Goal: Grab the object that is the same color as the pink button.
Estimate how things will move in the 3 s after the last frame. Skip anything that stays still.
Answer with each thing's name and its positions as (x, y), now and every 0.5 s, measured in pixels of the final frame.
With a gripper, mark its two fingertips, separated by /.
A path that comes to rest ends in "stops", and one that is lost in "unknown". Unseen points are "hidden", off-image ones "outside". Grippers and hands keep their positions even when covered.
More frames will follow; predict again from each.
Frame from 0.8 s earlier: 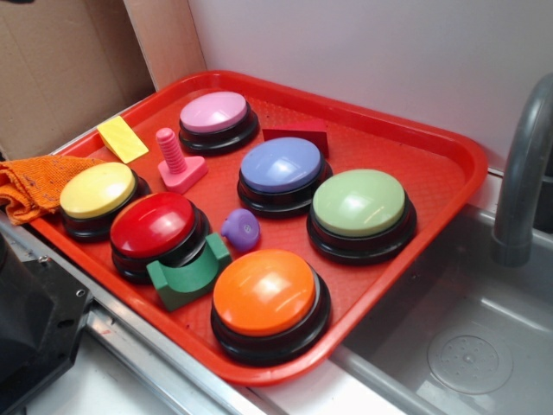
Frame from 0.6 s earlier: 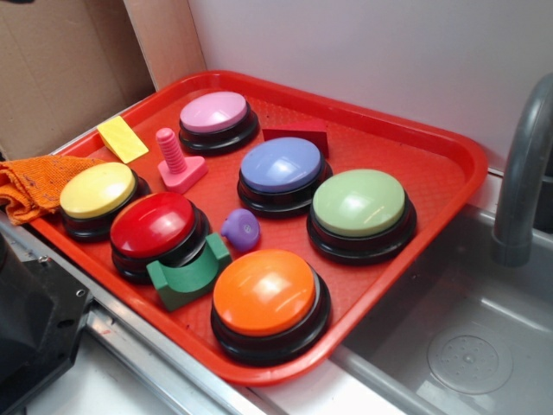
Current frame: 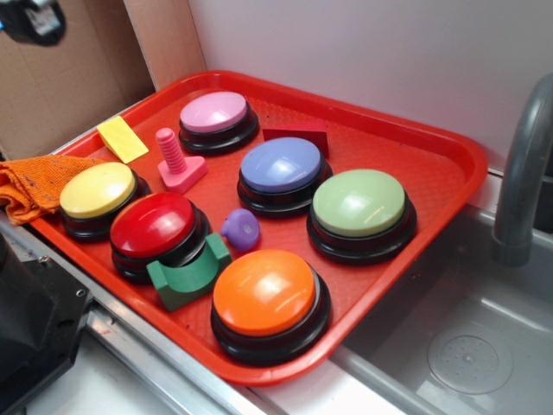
pink toy bolt: (179, 164) (179, 164) (179, 164) (179, 164) (176, 164) (175, 127) (176, 66)
robot's right gripper: (3, 30)/(51, 37) (68, 75)/(120, 82) (128, 113)/(179, 120) (149, 141)/(199, 150) (150, 157)/(194, 166) (154, 162)/(180, 168) (157, 61)/(185, 62)

